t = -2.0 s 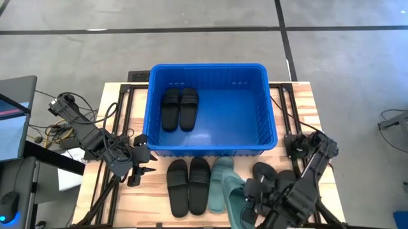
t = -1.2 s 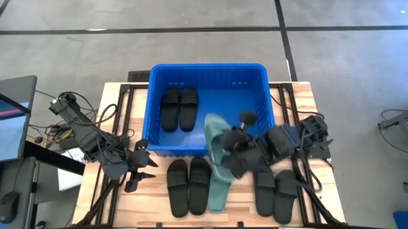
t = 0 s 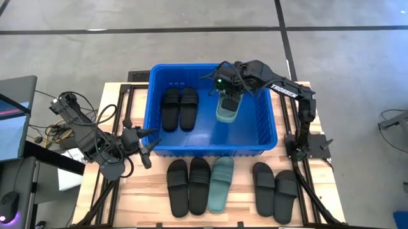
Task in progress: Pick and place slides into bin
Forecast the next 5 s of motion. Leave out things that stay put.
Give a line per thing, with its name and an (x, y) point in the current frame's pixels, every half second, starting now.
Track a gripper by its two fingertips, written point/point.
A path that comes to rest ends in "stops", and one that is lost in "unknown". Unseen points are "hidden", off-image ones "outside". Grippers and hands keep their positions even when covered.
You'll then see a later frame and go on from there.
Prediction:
green slide sandal: (230, 100) (231, 102) (233, 102) (237, 101) (243, 101) (244, 101) (245, 105) (245, 107) stops
robot's right gripper: (231, 90)/(231, 90) (230, 96)/(230, 96) (230, 95)/(230, 95) (236, 96)/(236, 96) (241, 96)/(241, 96) (242, 95)/(242, 95) (244, 100)/(245, 96) (245, 103)/(246, 95) (244, 103)/(245, 94) (244, 114)/(245, 104) (243, 145)/(243, 135)

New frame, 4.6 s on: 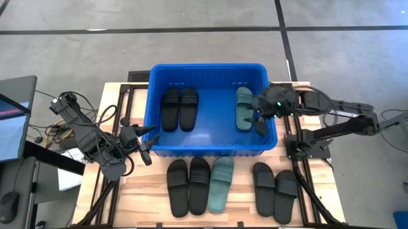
green slide sandal: (221, 184) (221, 184) (221, 184) (221, 184) (221, 184) (221, 184) (221, 184) (222, 192) (220, 208) (213, 215) (213, 191)
robot's left gripper: (157, 126)/(161, 134) (157, 126)/(161, 134) (157, 128)/(162, 136) (158, 130)/(163, 138) (159, 134)/(163, 142) stops
robot's right gripper: (244, 120)/(246, 110) (243, 152)/(243, 144) (241, 190)/(237, 180) (233, 198)/(233, 186) (223, 192)/(226, 181) (219, 185)/(222, 175) (223, 176)/(226, 169) (225, 179)/(225, 179) (223, 192)/(223, 192) (214, 194)/(214, 194) (212, 173)/(212, 173)

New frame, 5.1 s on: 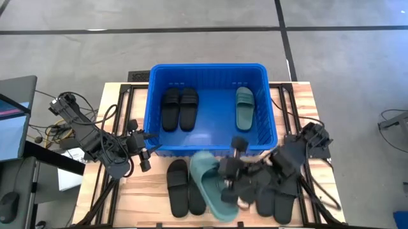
green slide sandal: (214, 186) (219, 145) (221, 118) (221, 106) (221, 100) (222, 100) (225, 104) (225, 102) (227, 99) (227, 103) (226, 108)
robot's left gripper: (160, 136)/(163, 144) (160, 136)/(163, 144) (160, 133)/(163, 142) (158, 122)/(163, 129) (158, 115)/(164, 122) (159, 108)/(164, 115) stops
robot's right gripper: (214, 164)/(214, 164) (220, 123)/(220, 123) (224, 104)/(224, 104) (222, 99)/(222, 99) (221, 98)/(221, 98) (223, 99)/(223, 99) (224, 99)/(224, 99) (225, 93)/(225, 93) (228, 91)/(228, 91) (229, 96)/(230, 93) (230, 103)/(231, 96)

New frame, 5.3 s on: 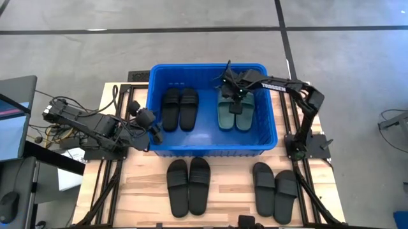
black slide sandal: (178, 188) (178, 188) (178, 188) (178, 188) (178, 188) (177, 186) (176, 186) (172, 190) (173, 185) (171, 161) (170, 136)
robot's left gripper: (161, 111)/(166, 118) (166, 138)/(167, 146) (172, 165)/(172, 173) (178, 184)/(178, 192) (179, 178)/(179, 185) (175, 172)/(176, 179) (176, 175)/(176, 176) (170, 175)/(170, 175) (171, 173)/(171, 173) (173, 137)/(173, 137) (164, 97)/(164, 97)
robot's right gripper: (232, 106)/(233, 98) (232, 100)/(233, 89) (240, 105)/(241, 93) (253, 105)/(254, 91) (255, 103)/(257, 90) (256, 104)/(257, 91) (256, 103)/(258, 90) stops

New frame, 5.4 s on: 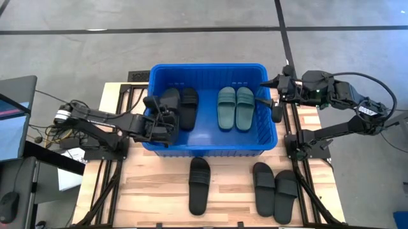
black slide sandal: (168, 116) (169, 118) (169, 120) (170, 123) (169, 125) stops
robot's left gripper: (167, 105)/(167, 105) (169, 110)/(169, 110) (169, 114)/(169, 114) (168, 118)/(168, 118) (167, 118)/(167, 120) (168, 118)/(168, 124) (170, 115)/(171, 123) (184, 109)/(185, 119) (183, 145)/(182, 155) (190, 179)/(189, 189) (198, 178)/(197, 187)

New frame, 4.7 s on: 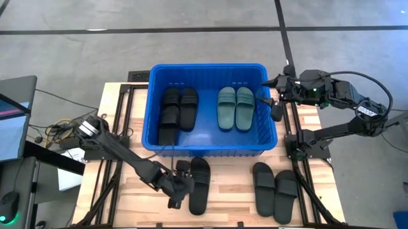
black slide sandal: (199, 186) (199, 186) (200, 185) (193, 184) (196, 177) (194, 154) (191, 130) (193, 118) (192, 123) (190, 127) (190, 127)
robot's left gripper: (193, 182)/(190, 191) (200, 177)/(199, 185) (199, 177)/(199, 177) (193, 172)/(193, 172) (194, 159)/(194, 159) (189, 104)/(189, 104) (189, 98)/(189, 98) (193, 108)/(193, 108) (191, 111)/(191, 111) (190, 115)/(190, 115) (190, 118)/(190, 118)

